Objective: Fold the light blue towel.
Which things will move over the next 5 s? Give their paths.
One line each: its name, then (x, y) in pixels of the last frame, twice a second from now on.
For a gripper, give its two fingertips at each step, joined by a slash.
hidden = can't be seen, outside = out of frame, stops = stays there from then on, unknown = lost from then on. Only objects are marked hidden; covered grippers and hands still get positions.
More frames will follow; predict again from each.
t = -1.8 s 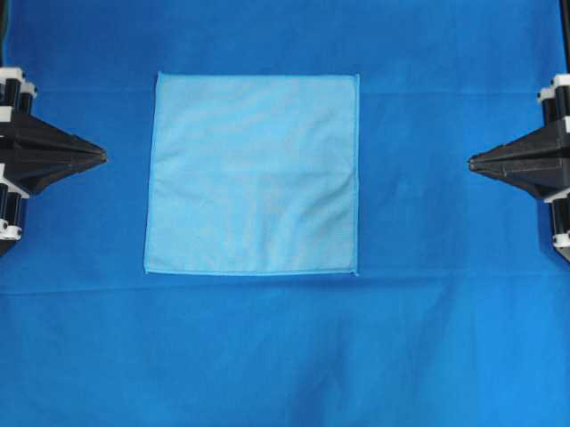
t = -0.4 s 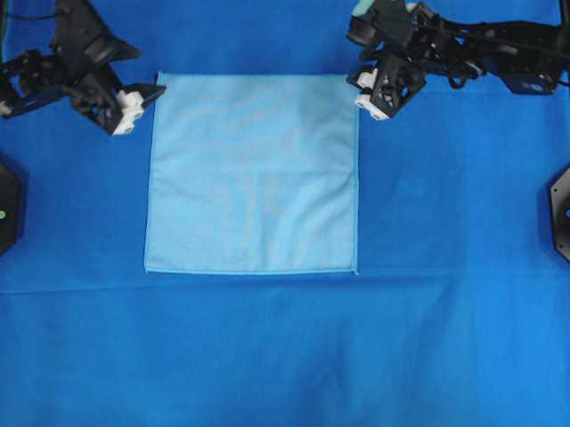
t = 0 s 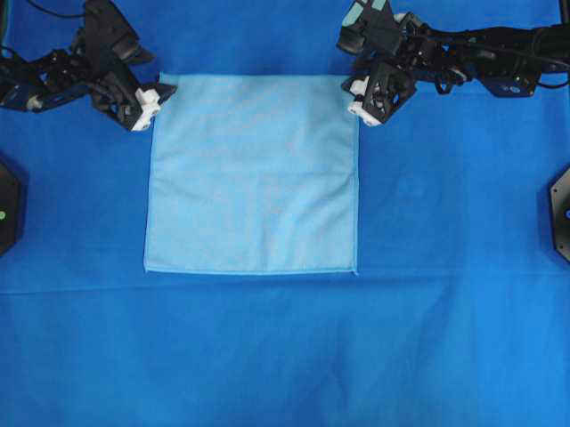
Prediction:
light blue towel: (255, 174) (254, 168) (255, 162) (256, 174) (255, 198) (253, 216) stops
robot's left gripper: (151, 52)/(179, 91) (169, 75)/(173, 80) (166, 65)/(170, 71) (170, 78)/(173, 85) (166, 175)/(166, 182) (161, 246)/(160, 253) (163, 252)/(162, 260) (173, 223)/(168, 273) (172, 178)/(172, 225) (170, 157)/(175, 200) (168, 171)/(170, 185)
robot's right gripper: (337, 93)/(356, 55) (344, 80)/(350, 67) (345, 62)/(353, 48) (345, 78)/(352, 64) (346, 164)/(351, 149) (346, 237)/(349, 221) (345, 243)/(348, 227) (335, 257)/(344, 208) (336, 198)/(348, 149) (339, 191)/(354, 148) (344, 177)/(349, 161)

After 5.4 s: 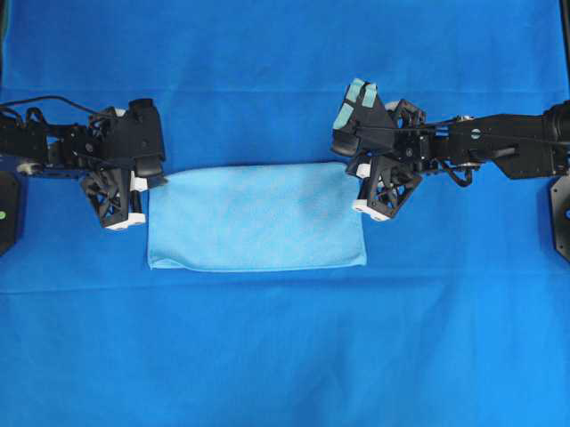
light blue towel: (256, 218) (262, 194) (267, 171) (284, 156) (313, 148) (359, 148) (398, 151) (382, 164) (346, 166) (338, 166) (322, 169)
robot's left gripper: (167, 175)/(168, 182) (166, 159)/(167, 167) (160, 148)/(161, 156) (192, 190)/(192, 199) (280, 231)/(278, 241) (331, 240)/(329, 250) (429, 255)/(427, 264) (394, 257)/(392, 266) (322, 261)/(320, 269) (319, 251)/(312, 282) (302, 238)/(287, 294)
robot's right gripper: (343, 177)/(348, 162) (345, 157)/(351, 141) (367, 146)/(372, 128) (371, 86)/(381, 71) (328, 16)/(338, 0) (315, 14)/outside (397, 24)/(408, 9) (364, 48)/(374, 34) (312, 55)/(320, 40) (311, 55)/(320, 40) (314, 69)/(342, 26)

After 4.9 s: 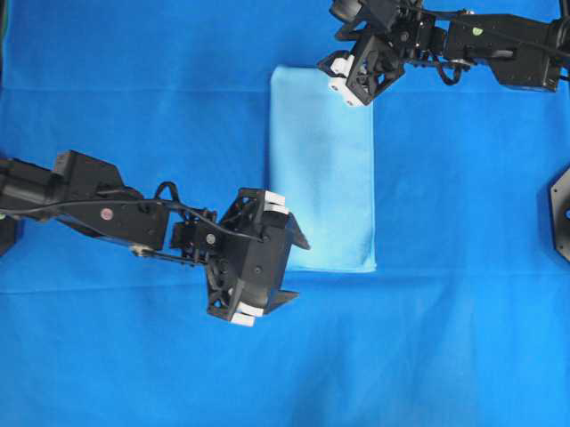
light blue towel: (322, 169) (322, 170) (322, 170) (322, 170) (322, 170) (322, 169) (322, 167) (322, 163) (325, 153) (326, 161) (325, 181)
robot's left gripper: (312, 244)/(297, 300) (256, 211)/(243, 269) (199, 121)/(199, 185) (190, 115)/(192, 178) (231, 92)/(242, 148) (269, 54)/(288, 98) (270, 48)/(290, 85) (279, 70)/(281, 76) (284, 53)/(286, 60) (284, 62)/(286, 69) (280, 136)/(280, 144)
robot's right gripper: (314, 69)/(341, 26) (336, 87)/(362, 39) (407, 138)/(422, 80) (413, 146)/(426, 90) (379, 106)/(401, 58) (355, 88)/(381, 49) (352, 87)/(378, 52) (364, 82)/(374, 69) (374, 62)/(384, 49) (368, 75)/(378, 61) (372, 135)/(380, 119)

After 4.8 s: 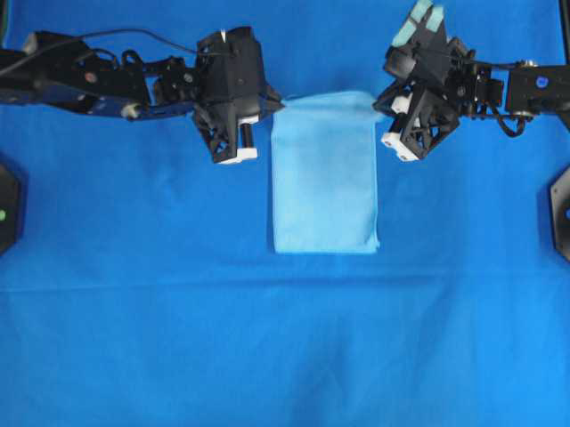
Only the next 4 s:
light blue towel: (325, 173) (325, 195) (325, 203) stops
robot's left gripper: (285, 100)/(286, 108) (272, 183)/(272, 191) (281, 227)/(280, 234) (284, 227)/(283, 234) (287, 205)/(283, 240) (245, 176)/(240, 216) (148, 147)/(144, 192) (82, 153)/(78, 196) (77, 148)/(74, 191)
robot's right gripper: (370, 111)/(379, 95) (373, 176)/(380, 159) (380, 212)/(386, 196) (373, 219)/(379, 203) (360, 231)/(373, 187) (390, 203)/(402, 152) (470, 167)/(482, 112) (499, 182)/(504, 138) (498, 183)/(502, 140)

